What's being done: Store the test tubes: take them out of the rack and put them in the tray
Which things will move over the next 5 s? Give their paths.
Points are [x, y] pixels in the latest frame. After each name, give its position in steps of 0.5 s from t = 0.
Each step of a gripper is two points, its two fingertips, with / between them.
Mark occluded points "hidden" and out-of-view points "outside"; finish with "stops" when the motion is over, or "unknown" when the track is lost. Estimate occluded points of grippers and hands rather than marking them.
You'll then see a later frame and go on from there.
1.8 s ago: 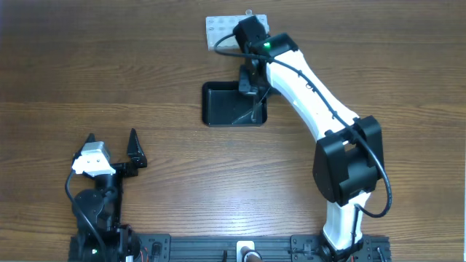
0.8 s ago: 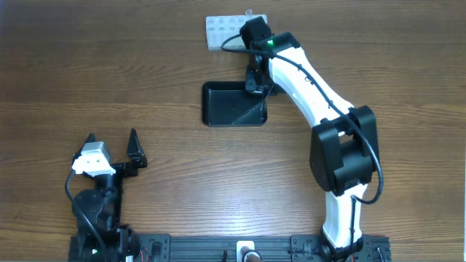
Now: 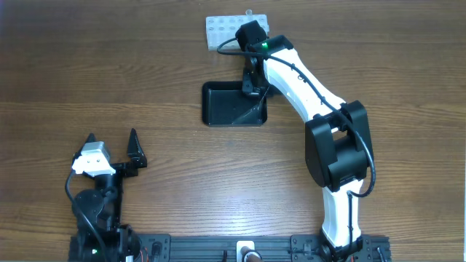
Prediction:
clear test tube: [248, 112] [247, 110] [229, 105] stops
robot's right gripper: [260, 91]/[262, 91] [251, 93]/[267, 94] [243, 74]/[265, 75] [236, 12]/[263, 10] [234, 1]/outside [234, 4]/outside [246, 7]/[261, 4] [253, 6]/[255, 5] [252, 1]/[255, 1] outside [244, 15]/[247, 16]

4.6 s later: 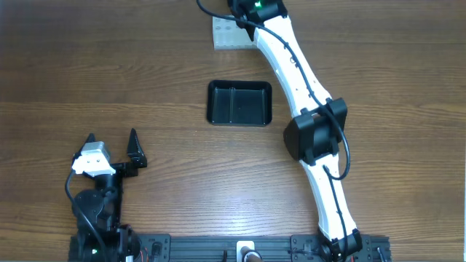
clear test tube: hidden hidden hidden [236, 102] [240, 103] [242, 105] [242, 106] [248, 107] [255, 108] [260, 108] [260, 108]
robot's right gripper: outside [244, 29]/[247, 29] [237, 76]/[240, 76] [235, 84]/[237, 84] [241, 87]/[244, 87] [242, 91]/[245, 91] [240, 94]/[249, 94] [235, 73]/[250, 73] [244, 53]/[283, 42] [279, 59]/[327, 46] [299, 99]/[346, 88]

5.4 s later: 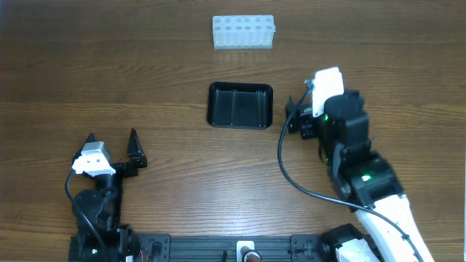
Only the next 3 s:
robot's right gripper: [292, 99]/[333, 89] [314, 82]/[357, 81] [328, 119]/[369, 122] [330, 131]/[371, 135] stops

